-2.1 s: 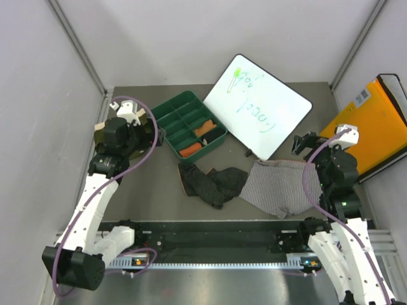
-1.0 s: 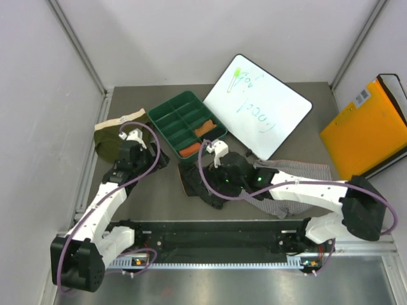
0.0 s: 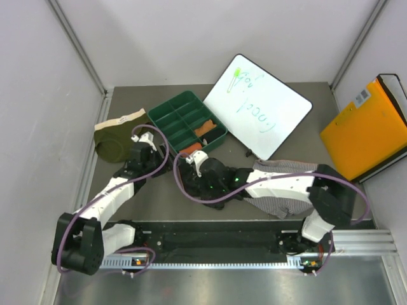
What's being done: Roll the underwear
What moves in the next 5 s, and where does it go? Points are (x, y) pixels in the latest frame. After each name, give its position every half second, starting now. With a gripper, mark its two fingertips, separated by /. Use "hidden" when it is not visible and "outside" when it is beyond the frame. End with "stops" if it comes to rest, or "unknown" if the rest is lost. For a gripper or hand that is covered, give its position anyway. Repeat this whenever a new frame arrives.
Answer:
black pinstriped underwear: (212, 184) (215, 188) (218, 191) (218, 191) (218, 191) (216, 194) (217, 195) (217, 192) (220, 180) (223, 167) (221, 176)
robot's left gripper: (166, 168)/(179, 162) (174, 171)/(185, 166) (190, 175)/(200, 171) (201, 174)/(210, 171) (207, 173)/(207, 173) (190, 182)/(190, 182) (183, 192)/(183, 192) (183, 193)/(183, 193) (184, 171)/(184, 171) (201, 164)/(201, 164) (208, 170)/(208, 170)
robot's right gripper: (200, 187)/(200, 187) (219, 196)/(219, 196) (218, 201)/(218, 201) (216, 203)/(216, 203) (216, 203)/(217, 202) (210, 168)/(218, 163) (210, 175)/(217, 168) (212, 169)/(212, 169) (224, 149)/(224, 149) (254, 131)/(254, 131) (263, 128)/(263, 128)

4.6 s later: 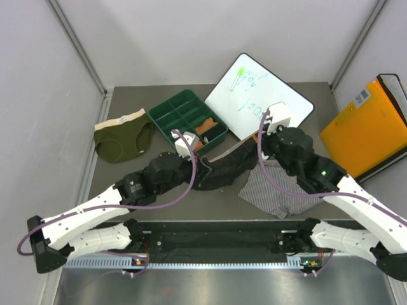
black pinstriped underwear: (225, 166) (219, 179) (212, 182) stops
robot's left gripper: (209, 168)/(209, 168) (196, 173)/(196, 173) (171, 178)/(171, 178) (168, 176)/(168, 176) (173, 177)/(173, 177) (173, 176)/(176, 176) (172, 176)/(178, 175) (166, 174)/(175, 172) (163, 172)/(171, 169) stops
robot's right gripper: (262, 132)/(262, 132) (251, 128)/(251, 128) (216, 136)/(216, 136) (219, 149)/(235, 141) (215, 192)/(224, 187) (221, 200)/(222, 199) (233, 193)/(233, 193) (218, 195)/(230, 188) (196, 207)/(203, 201) (184, 211)/(190, 206) (186, 213)/(191, 208)

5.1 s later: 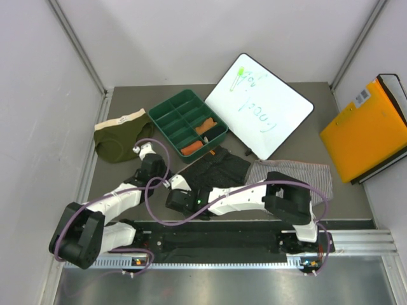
black pinstriped underwear: (211, 181) (211, 181) (212, 182) (211, 185) (213, 183) (216, 180) (218, 176) stops
green divided organizer tray: (188, 125) (188, 125) (188, 125) (188, 125) (188, 125) (188, 125) (187, 123) (185, 120) (184, 118) stops
robot's left gripper: (167, 172)/(169, 171) (170, 171)/(170, 171) (176, 174)/(176, 174) (172, 181)/(172, 181) (184, 175)/(184, 175) (197, 154)/(197, 154) (202, 147)/(202, 147) (198, 147)/(198, 147) (194, 146)/(206, 146) (196, 152)/(212, 152) (187, 163)/(202, 162)
robot's right gripper: (187, 211)/(191, 208) (193, 214)/(193, 214) (200, 215)/(200, 215) (205, 223)/(205, 223) (222, 199)/(222, 199) (242, 173)/(242, 173) (246, 165)/(246, 165) (244, 160)/(244, 160) (237, 158)/(249, 155) (234, 169)/(249, 165) (232, 191)/(245, 189)

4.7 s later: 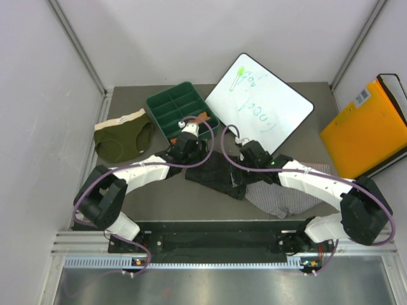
black pinstriped underwear: (218, 173) (218, 173) (219, 174) (213, 177) (203, 181) (203, 181) (203, 181) (205, 176) (207, 169) (210, 171) (212, 175)
robot's left gripper: (192, 157)/(208, 157) (189, 165)/(203, 164) (199, 165)/(203, 164) (189, 172)/(189, 172) (168, 184)/(181, 180) (173, 162)/(189, 159) (169, 159)/(186, 156) (171, 158)/(188, 156) (179, 167)/(193, 166) (190, 167)/(198, 166) (188, 182)/(199, 181)
robot's right gripper: (231, 182)/(246, 178) (233, 194)/(245, 192) (233, 193)/(242, 193) (231, 186)/(242, 184) (222, 181)/(236, 178) (224, 193)/(236, 192) (231, 195)/(231, 195) (239, 155)/(239, 155) (232, 156)/(248, 152) (227, 182)/(243, 181) (221, 192)/(237, 191)

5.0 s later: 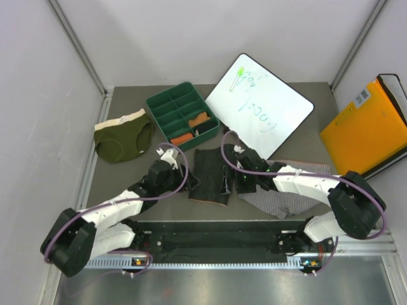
robot's left gripper: (188, 182)/(199, 181) (187, 181)/(197, 180) (194, 178)/(197, 178) (199, 170)/(199, 170) (200, 169)/(200, 169) (193, 169)/(203, 169) (187, 180)/(197, 180) (190, 182)/(197, 182) (197, 181)/(197, 181) (194, 188)/(194, 188) (190, 194)/(193, 194)
robot's right gripper: (221, 192)/(237, 191) (220, 194)/(235, 194) (220, 194)/(235, 194) (220, 195)/(234, 195) (220, 195)/(232, 194) (223, 194)/(226, 193) (224, 193)/(224, 193) (224, 193)/(224, 193) (224, 193)/(224, 193) (223, 197)/(231, 196) (216, 205)/(229, 205)

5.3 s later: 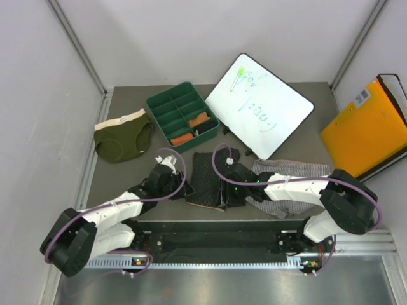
robot's left gripper: (188, 192)/(194, 191) (194, 187)/(194, 187) (196, 184)/(196, 184) (194, 186)/(198, 185) (191, 190)/(196, 189) (194, 194)/(194, 194) (189, 200)/(189, 200) stops
robot's right gripper: (217, 205)/(227, 205) (217, 205)/(226, 205) (217, 205)/(226, 205) (223, 205)/(224, 205) (223, 205)/(223, 205) (222, 205)/(225, 205) (224, 174)/(237, 174) (218, 159)/(233, 158) (228, 156)/(229, 156) (221, 157)/(236, 155) (215, 200)/(229, 198)

